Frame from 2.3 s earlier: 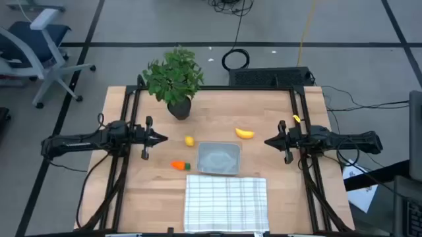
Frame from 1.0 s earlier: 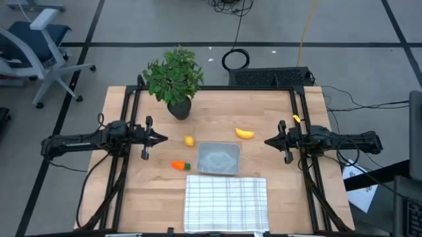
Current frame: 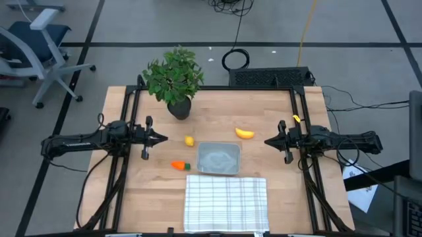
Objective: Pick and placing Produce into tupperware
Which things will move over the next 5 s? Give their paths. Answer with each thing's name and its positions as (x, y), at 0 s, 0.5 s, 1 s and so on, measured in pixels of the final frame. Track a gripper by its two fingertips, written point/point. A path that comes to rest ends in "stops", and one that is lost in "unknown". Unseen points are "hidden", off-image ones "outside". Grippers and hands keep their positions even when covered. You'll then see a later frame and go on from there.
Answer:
robot's right gripper: (264, 144)/(264, 144) (264, 144)/(264, 144) (264, 144)/(264, 144) (264, 144)/(264, 144) (264, 144)/(264, 144) (264, 144)/(264, 144) (264, 143)/(264, 143) (263, 135)/(263, 135) (258, 128)/(258, 128) (249, 124)/(249, 124) (247, 123)/(247, 123)

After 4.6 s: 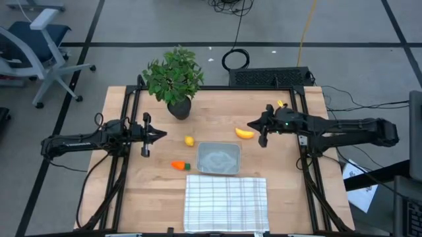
robot's right gripper: (248, 125)/(248, 125) (248, 124)/(248, 124) (244, 127)/(244, 126) (243, 134)/(244, 124) (242, 137)/(245, 125) (242, 139)/(244, 127) (241, 140)/(244, 128) (243, 140)/(245, 128) (242, 140)/(245, 129) (243, 138)/(244, 131) (242, 137)/(244, 132)

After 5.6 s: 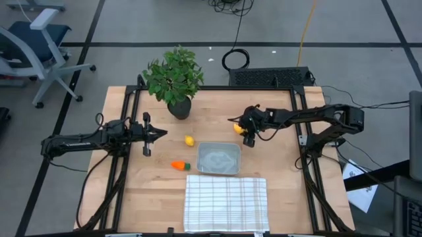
yellow toy banana: (241, 129) (239, 126) (237, 126) (239, 132) (241, 137) (232, 144) (221, 152) (215, 159) (212, 161) stops
robot's right gripper: (240, 134)/(241, 129) (237, 131)/(238, 126) (236, 131)/(237, 125) (238, 137)/(238, 131) (241, 142)/(241, 136) (232, 149)/(231, 143) (219, 158)/(218, 152) (214, 165)/(214, 159) stops

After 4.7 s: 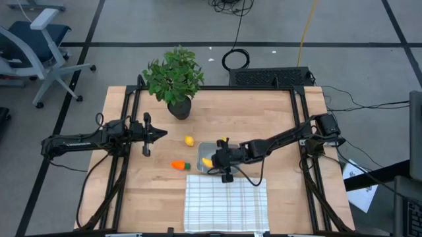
robot's right gripper: (212, 167)/(212, 161) (211, 166)/(210, 160) (212, 167)/(212, 161) (214, 165)/(214, 159) (214, 163)/(214, 157) (213, 164)/(213, 158) (213, 166)/(212, 159) (213, 167)/(212, 158) (215, 160)/(215, 151) (212, 162)/(212, 154) (216, 156)/(215, 153)

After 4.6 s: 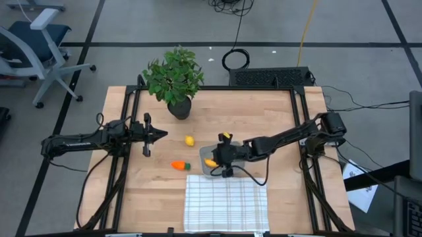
robot's right gripper: (212, 158)/(212, 152) (218, 162)/(218, 161) (215, 184)/(215, 184) (211, 181)/(211, 181) (209, 180)/(209, 180) (208, 178)/(208, 178) (205, 176)/(205, 176) (205, 175)/(205, 175) (204, 173)/(204, 173) (205, 178)/(205, 178) (209, 168)/(209, 168)

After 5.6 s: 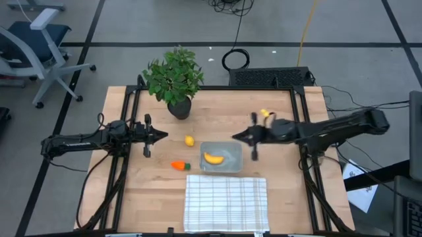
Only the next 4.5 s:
robot's left gripper: (168, 134)/(168, 135) (168, 133)/(168, 134) (168, 132)/(168, 133) (168, 135)/(168, 137) (168, 136)/(168, 137) (170, 144)/(170, 146) (176, 155)/(176, 156) (176, 156)/(175, 157) (179, 157)/(179, 158) (179, 158)/(179, 159)
robot's right gripper: (233, 137)/(233, 137) (256, 132)/(256, 132) (257, 128)/(257, 128) (257, 132)/(257, 132) stops

